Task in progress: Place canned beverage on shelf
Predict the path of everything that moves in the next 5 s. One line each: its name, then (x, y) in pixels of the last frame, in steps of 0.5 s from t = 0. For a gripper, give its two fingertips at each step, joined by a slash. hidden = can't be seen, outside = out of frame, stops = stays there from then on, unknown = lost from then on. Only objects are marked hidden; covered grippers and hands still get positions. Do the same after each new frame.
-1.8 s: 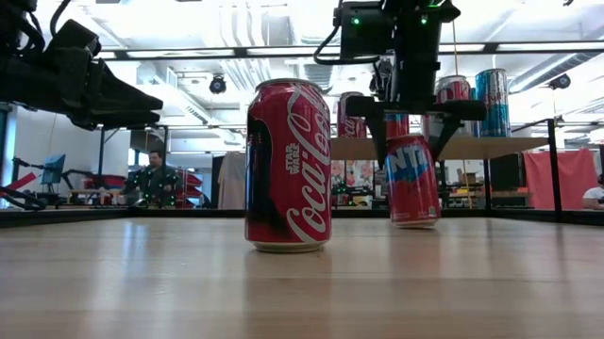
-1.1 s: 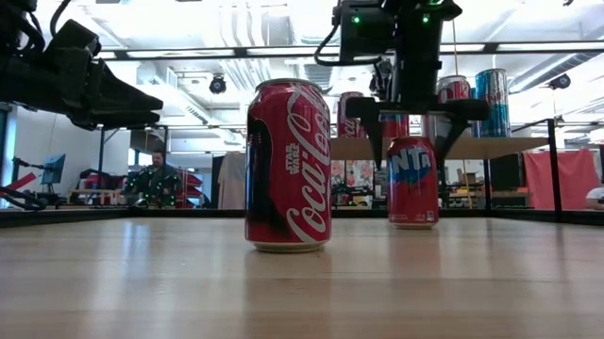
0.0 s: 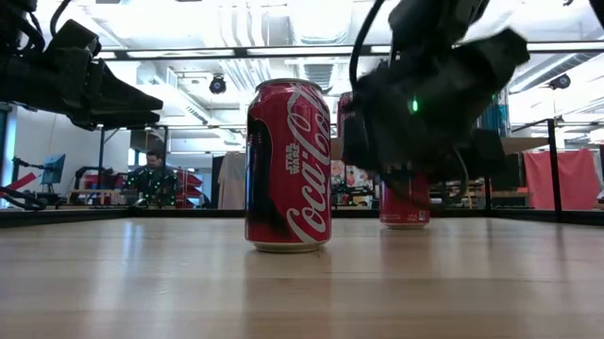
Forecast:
red Fanta can: (405, 183) (406, 183) (407, 155) (408, 127) (409, 89) (413, 79) (407, 94) (406, 102) stops
robot's right gripper: (371, 188)/(424, 194) (379, 198)/(427, 204) (387, 196)/(428, 197) (385, 148)/(429, 151) (392, 109)/(432, 112) (399, 83)/(435, 87) (393, 106)/(427, 109) (394, 115)/(427, 116) (390, 120)/(422, 121) (388, 123)/(426, 124) (391, 131)/(431, 130)

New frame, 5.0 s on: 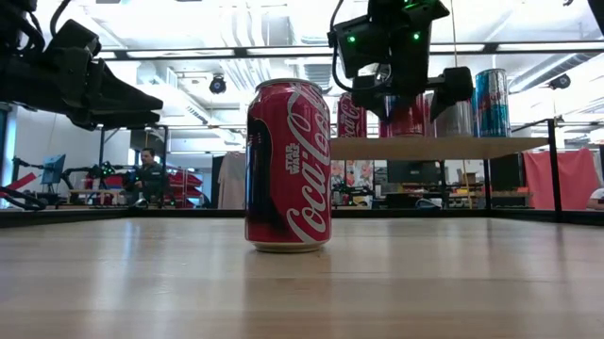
robot's right gripper: (391, 131)/(431, 130) (390, 134)/(431, 133) (384, 125)/(424, 126) (387, 133)/(428, 133) (397, 117)/(446, 116) (424, 60)/(481, 71) (394, 20)/(452, 61) (291, 3)/(351, 66) (253, 72)/(321, 108) (249, 83)/(321, 117) (238, 115)/(312, 141)

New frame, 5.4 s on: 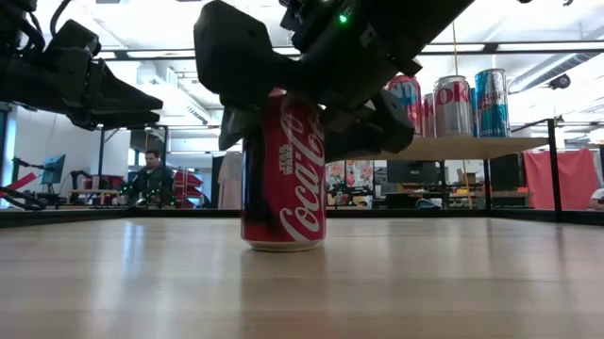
red Star Wars Coca-Cola can: (284, 167) (314, 155) (344, 144) (374, 133) (364, 119) (354, 105) (350, 92) (354, 87) (354, 99) (352, 105) (352, 105)
robot's right gripper: (220, 153)/(293, 171) (227, 153)/(285, 170) (278, 156)/(328, 166) (339, 137)/(383, 142) (328, 119)/(365, 121) (326, 111)/(361, 111) (334, 97)/(368, 98) (341, 90)/(372, 91) (342, 102)/(372, 102) (341, 111)/(370, 111) (342, 113)/(371, 113)

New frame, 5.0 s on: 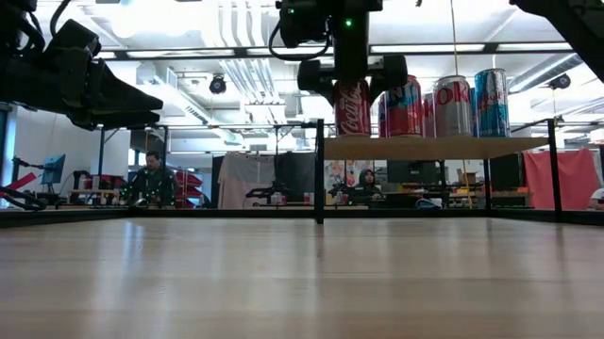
robot's right gripper: (342, 113)/(371, 113) (342, 113)/(370, 113) (343, 114)/(371, 114) (341, 113)/(372, 113) (338, 109)/(376, 109) (340, 97)/(383, 97) (343, 92)/(396, 95) (344, 57)/(397, 67) outside/(340, 26) (406, 59)/(423, 88) (444, 87)/(453, 116)

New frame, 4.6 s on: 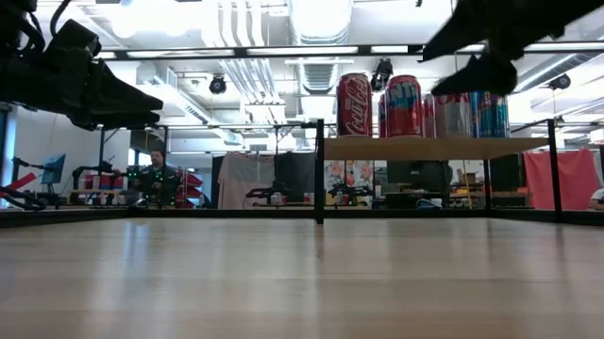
robot's right gripper: (418, 63)/(432, 94) (447, 88)/(454, 117) (459, 96)/(458, 123) (471, 101)/(467, 130) (479, 90)/(471, 115) (475, 96)/(469, 117) (472, 100)/(469, 119) stops

